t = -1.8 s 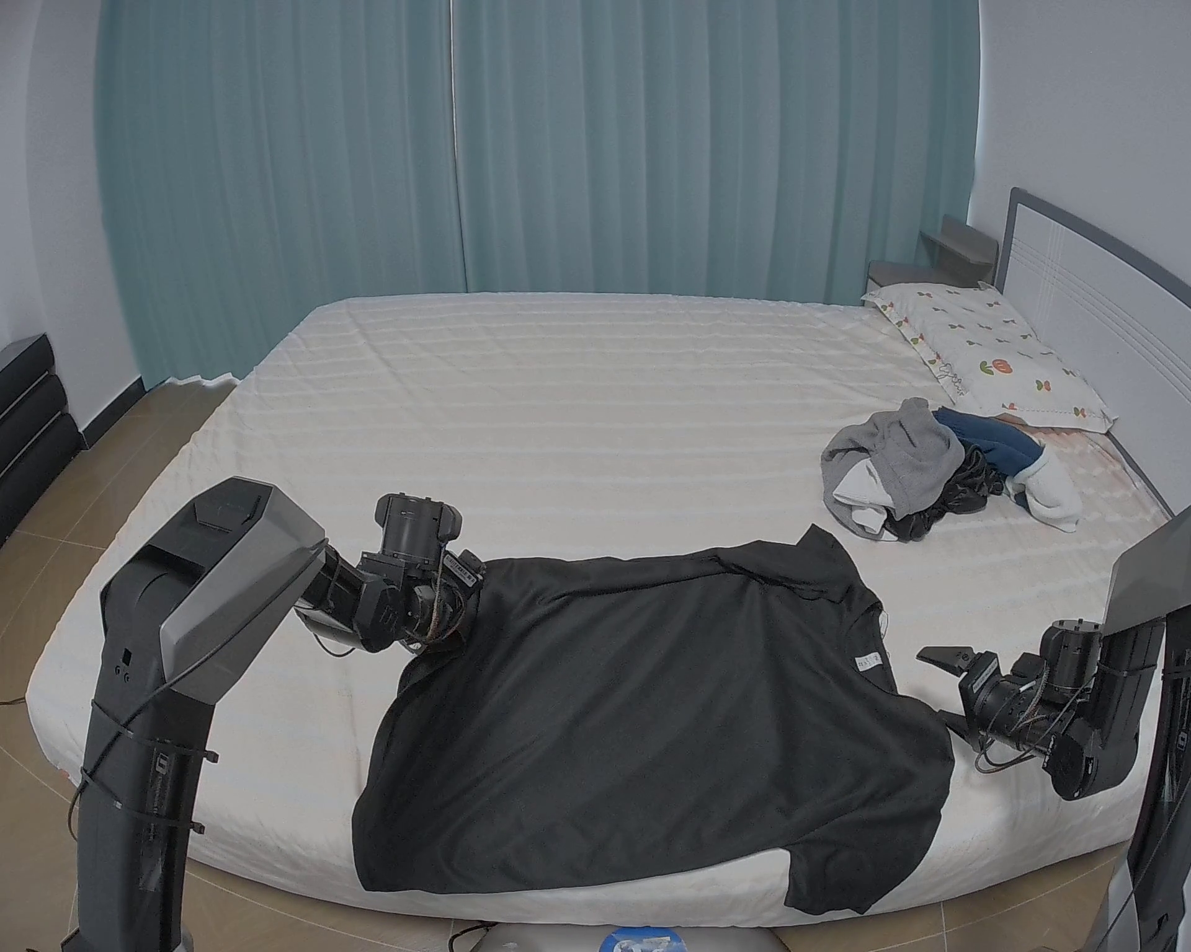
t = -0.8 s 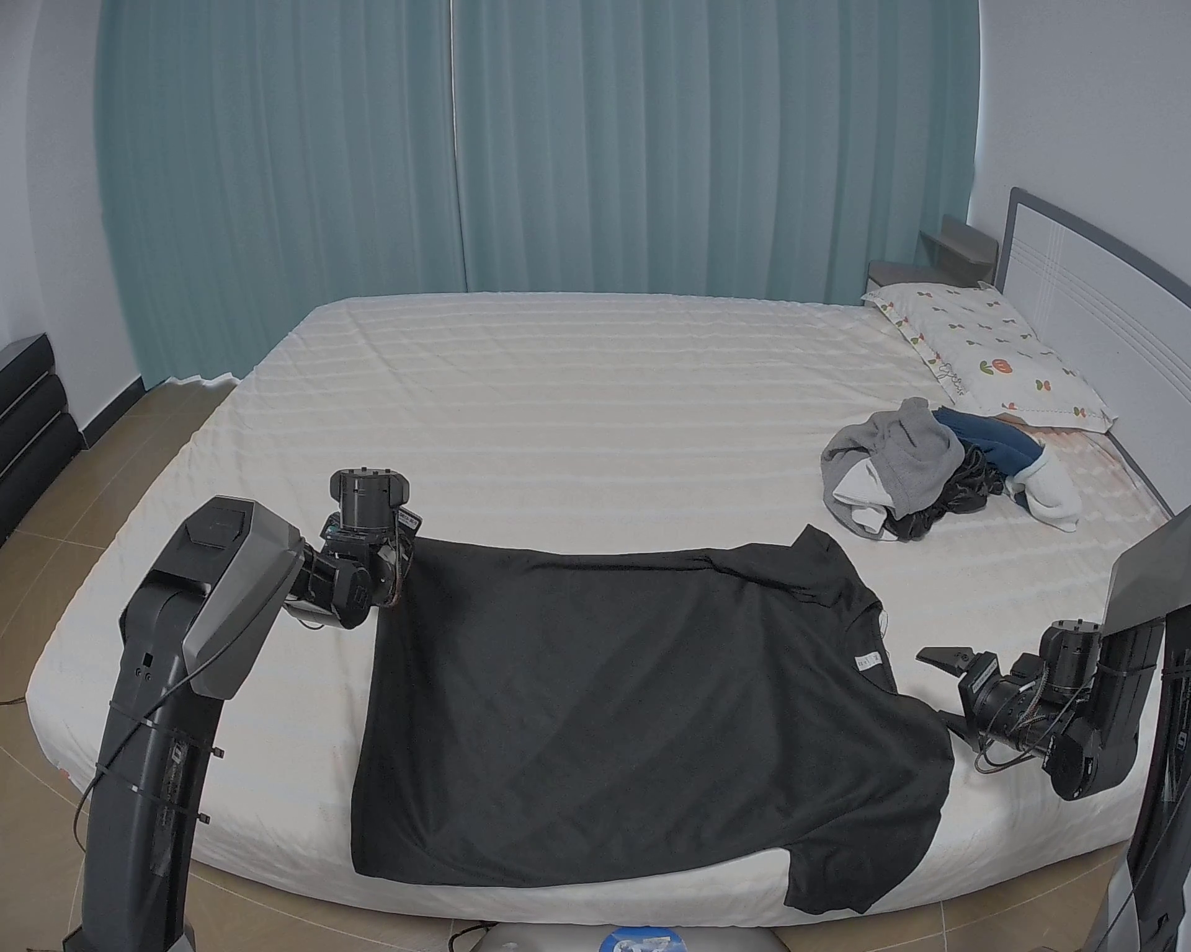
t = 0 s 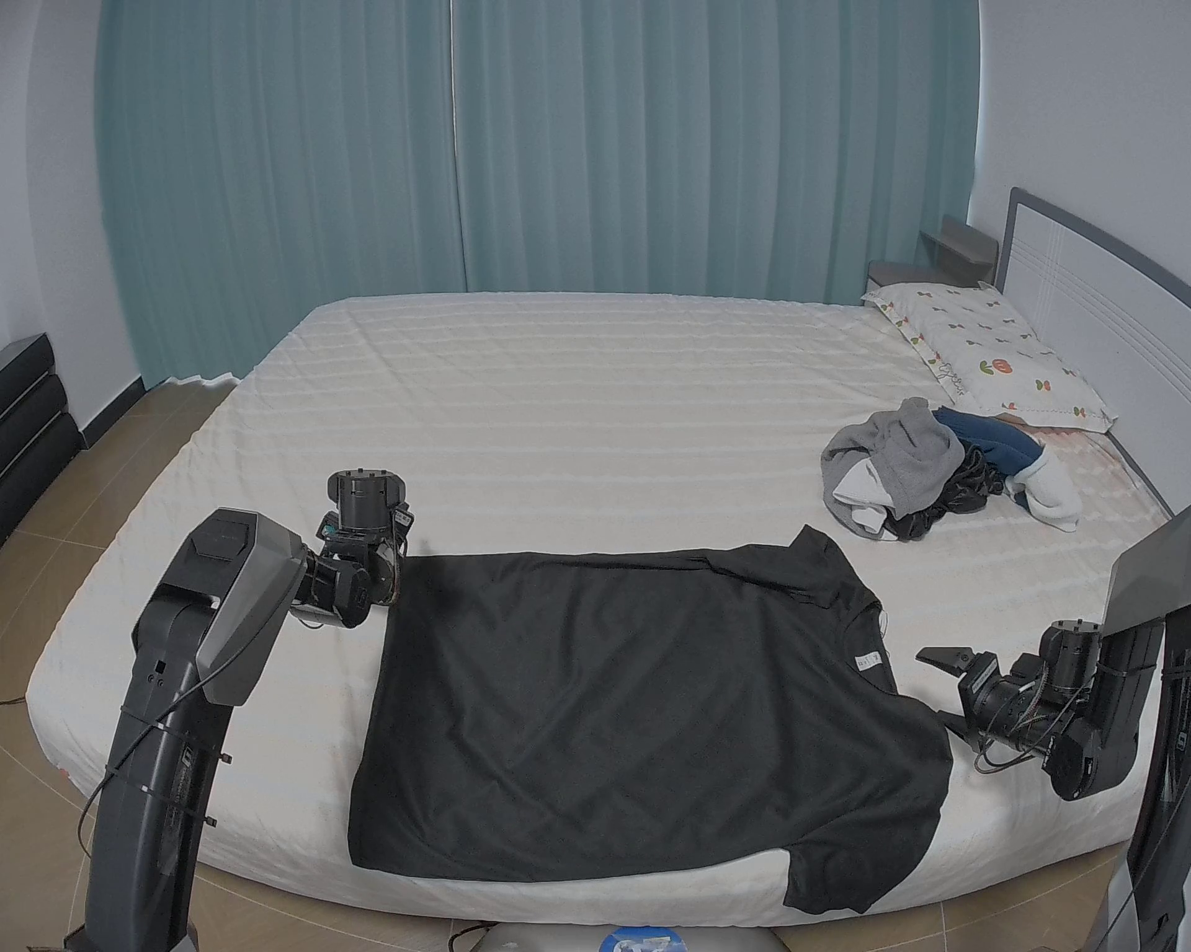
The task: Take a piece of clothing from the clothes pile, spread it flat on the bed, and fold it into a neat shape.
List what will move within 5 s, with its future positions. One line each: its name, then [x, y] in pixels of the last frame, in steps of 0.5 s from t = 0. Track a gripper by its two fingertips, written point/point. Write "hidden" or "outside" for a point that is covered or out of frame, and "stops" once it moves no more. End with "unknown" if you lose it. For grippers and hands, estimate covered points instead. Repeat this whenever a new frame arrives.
black t-shirt: [649, 714] [649, 714] [649, 714] [649, 705] [648, 689] [648, 681] stops
robot's left gripper: [369, 556]/[395, 504] [356, 589]/[383, 525] [362, 628]/[389, 556] [373, 686]/[409, 611] [384, 722]/[426, 648] [359, 777]/[425, 731] [360, 793]/[430, 756] [387, 787]/[392, 785] [359, 795]/[363, 794] [334, 788]/[338, 787] [329, 784]/[333, 783]
robot's right gripper: [925, 648]/[942, 706] [925, 649]/[943, 707] [925, 654]/[945, 711] [925, 656]/[945, 713] [925, 657]/[945, 714] [925, 657]/[945, 714] [925, 657]/[945, 714] [925, 656]/[945, 713] [927, 674]/[957, 721] [894, 751]/[937, 776] [885, 795]/[897, 797]

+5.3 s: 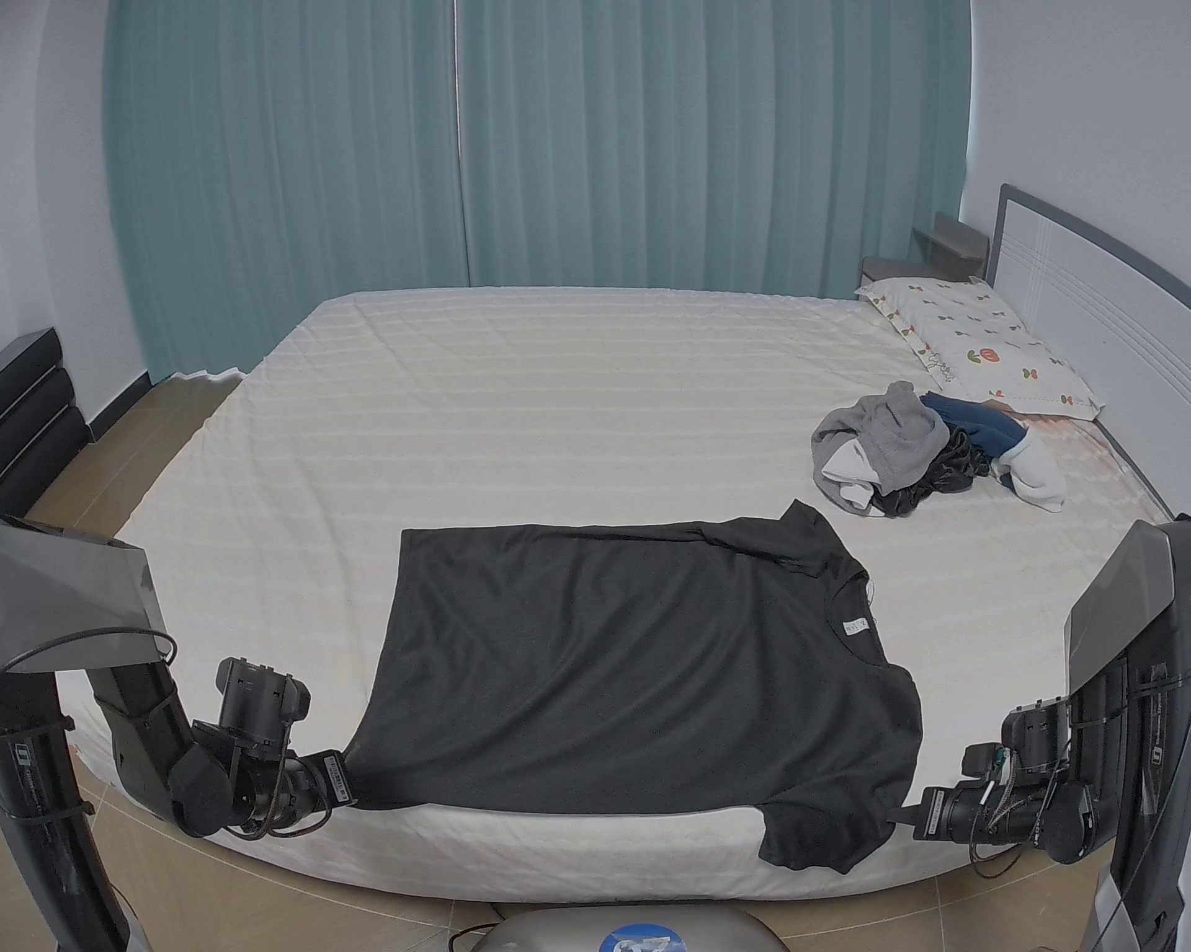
black t-shirt: [642, 675] [644, 681] [643, 683] [642, 684] [642, 684] [648, 686] [658, 689] [664, 710] [664, 726] stops
robot's left gripper: [328, 784]/[333, 783] [320, 792]/[324, 792] [316, 800]/[322, 800] [282, 796]/[362, 785] [305, 769]/[377, 744] [312, 762]/[379, 728] [318, 766]/[383, 730] [340, 753]/[399, 701] [355, 742]/[406, 681] [366, 731]/[412, 666] [368, 733]/[414, 668]
robot's right gripper: [892, 809]/[895, 809] [894, 844]/[897, 844] [899, 841]/[902, 841] [884, 790]/[939, 795] [911, 700]/[950, 733] [906, 697]/[944, 731] [905, 695]/[942, 732] [885, 674]/[918, 717] [840, 604]/[877, 651] [810, 555]/[850, 603] [806, 548]/[849, 596]

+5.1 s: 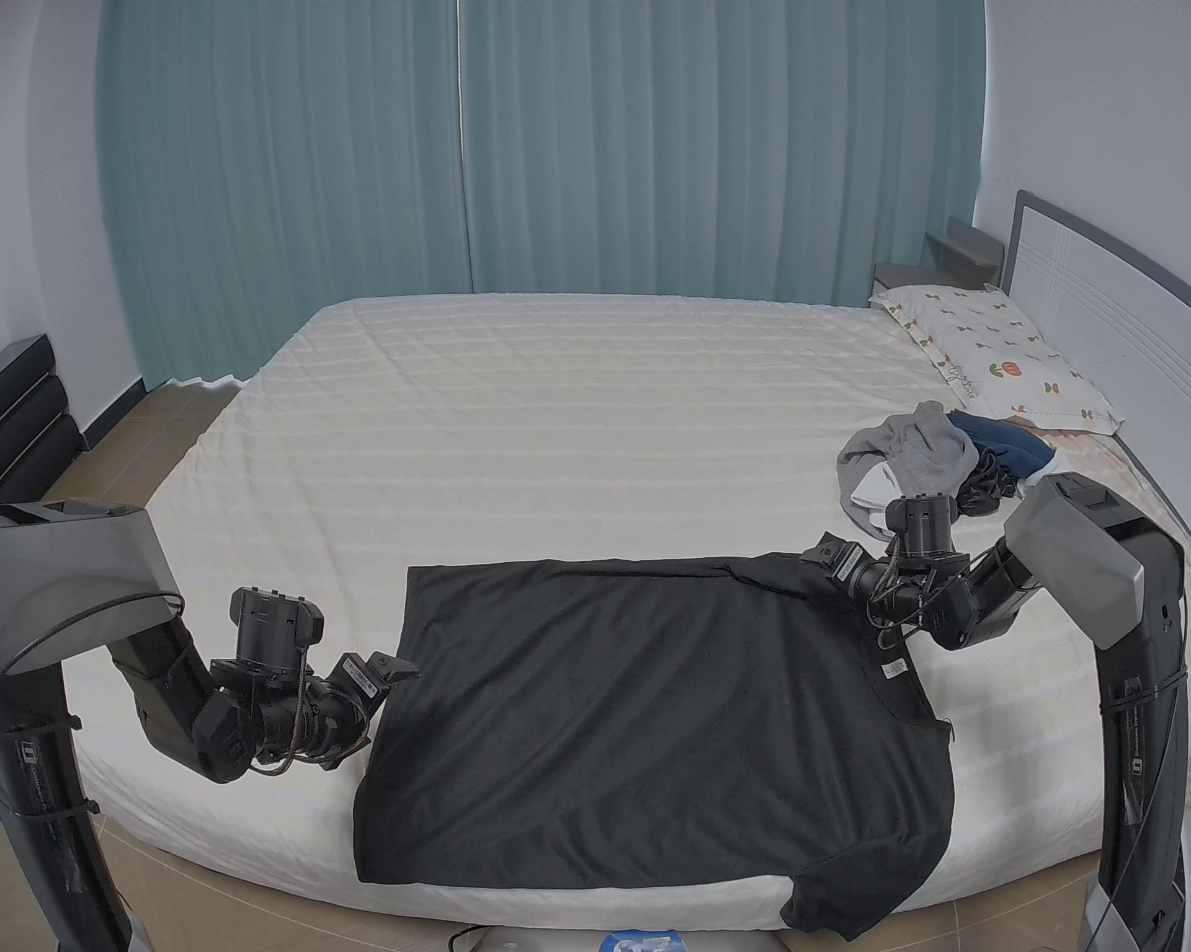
robot's right gripper: [809, 550]/[855, 596] [805, 560]/[853, 603] [811, 484]/[814, 487] [813, 473]/[817, 476] [802, 481]/[843, 521] [824, 486]/[864, 527] [830, 512]/[870, 552] [837, 519]/[876, 559] [857, 537]/[860, 540] [872, 513]/[873, 515] [876, 514]/[878, 516]

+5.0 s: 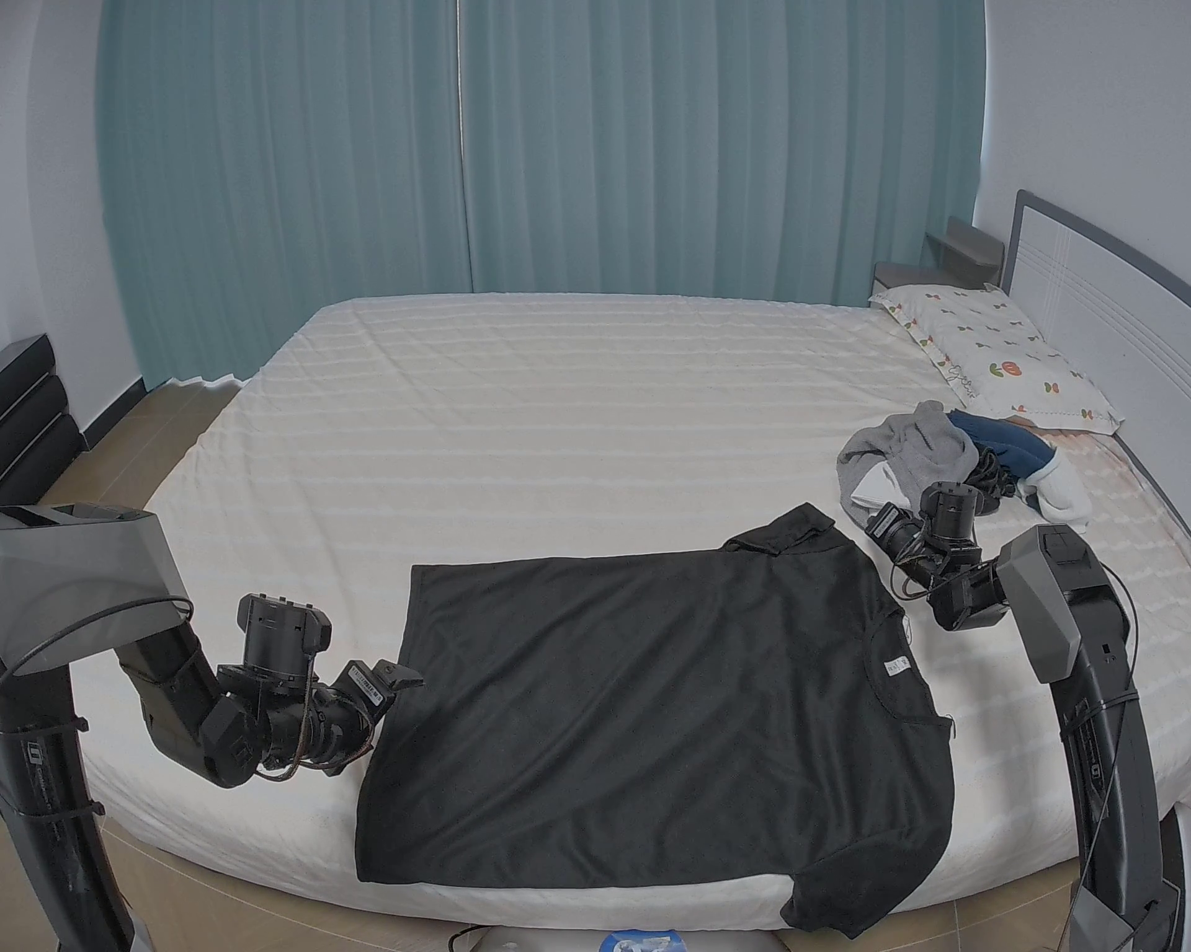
black t-shirt: [668, 718] [668, 718] [668, 718] [668, 718] [668, 703] [664, 660] stops
robot's left gripper: [371, 741]/[420, 679] [372, 743]/[420, 680] [373, 741]/[418, 677] [378, 746]/[424, 682] [401, 781]/[452, 719] [404, 784]/[455, 724] [380, 758]/[426, 694] [380, 767]/[429, 705] stops
robot's right gripper: [876, 514]/[878, 516] [865, 505]/[903, 545] [884, 556]/[923, 599] [905, 664]/[938, 713] [903, 708]/[925, 765] [903, 708]/[928, 761] [916, 654]/[944, 703] [907, 685]/[943, 722] [920, 715]/[923, 718] [943, 723]/[945, 725] [951, 728]/[953, 730]

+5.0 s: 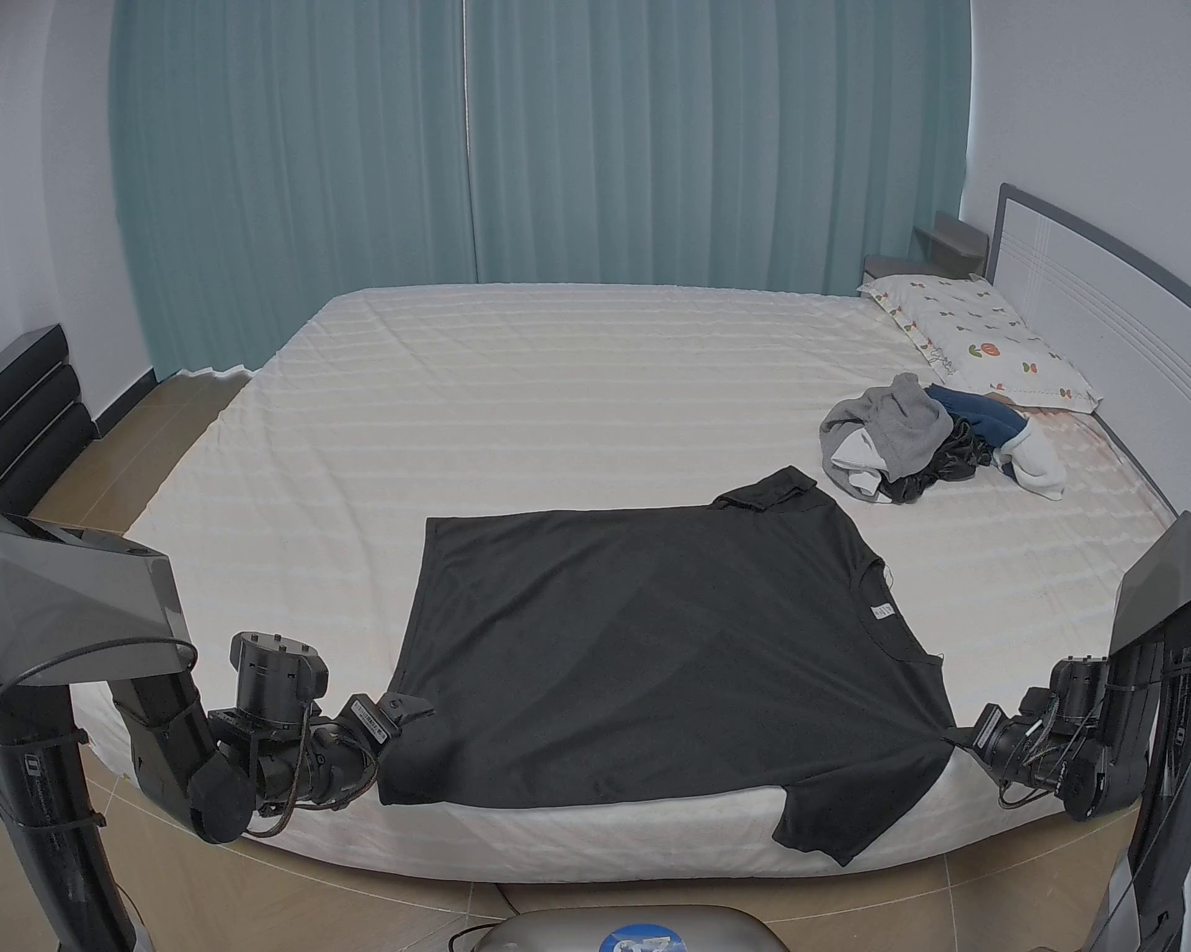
black t-shirt: [672, 658] [670, 658] [670, 658] [653, 660] [641, 665] stops
robot's left gripper: [381, 768]/[430, 707] [381, 768]/[430, 706] [382, 761]/[429, 697] [400, 764]/[448, 699] [380, 751]/[429, 687] [343, 735]/[411, 710] [336, 766]/[405, 758] [342, 791]/[412, 787] [358, 787]/[425, 784] [353, 778]/[417, 773] [352, 785]/[414, 783]
robot's right gripper: [951, 728]/[953, 730] [940, 715]/[964, 742] [932, 703]/[958, 743] [930, 704]/[956, 744] [923, 711]/[951, 750] [915, 718]/[943, 755] [901, 726]/[931, 763] stops

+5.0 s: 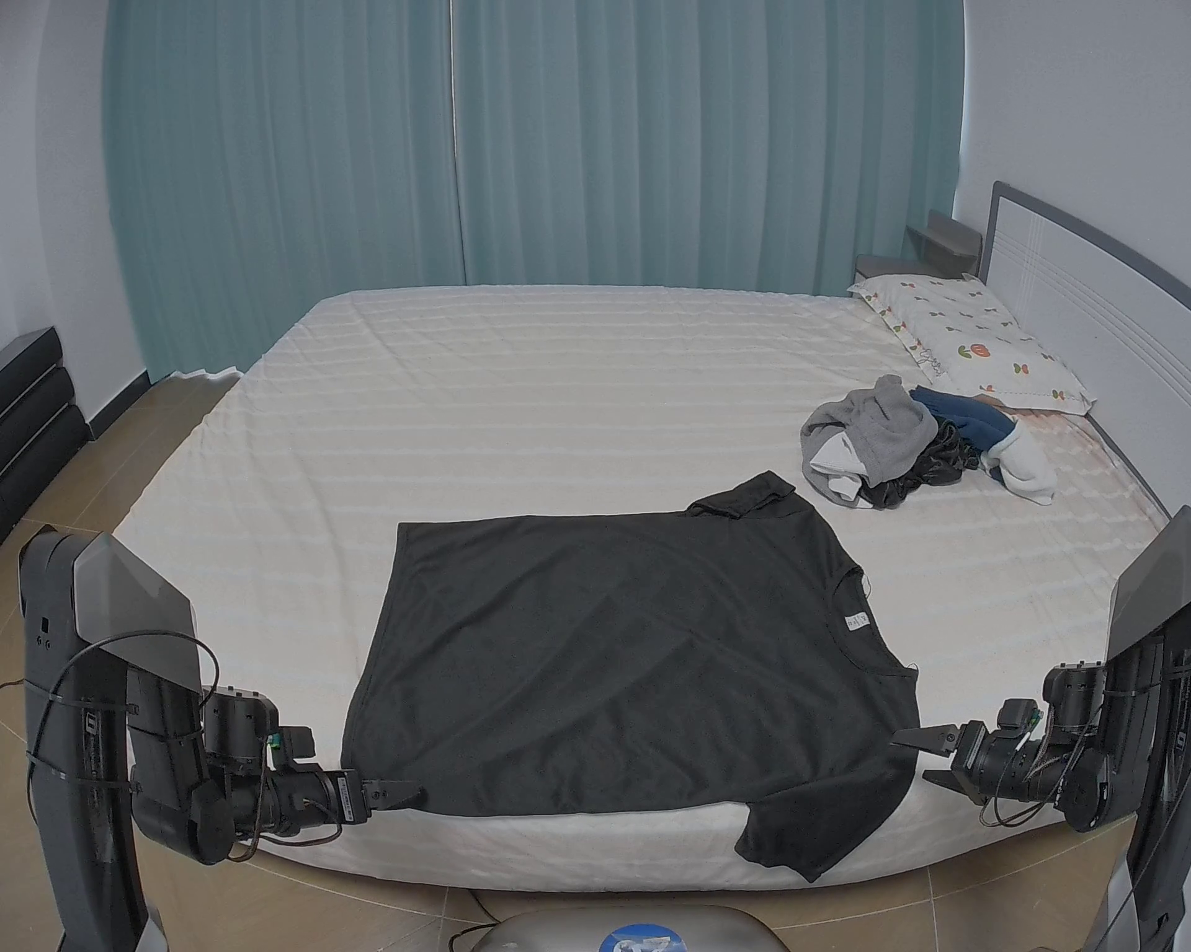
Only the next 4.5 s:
robot's left gripper: [352, 785]/[414, 783] [351, 779]/[413, 778] [354, 775]/[415, 774] [372, 784]/[384, 783] [371, 791]/[374, 791] [380, 771]/[384, 769] stops
robot's right gripper: [898, 731]/[927, 767] [898, 731]/[927, 767] [898, 731]/[927, 767] [898, 731]/[927, 767] [906, 724]/[935, 760] [898, 702]/[933, 737] [896, 671]/[898, 673] [887, 631]/[890, 634] [884, 654]/[911, 696] [877, 722]/[911, 744]

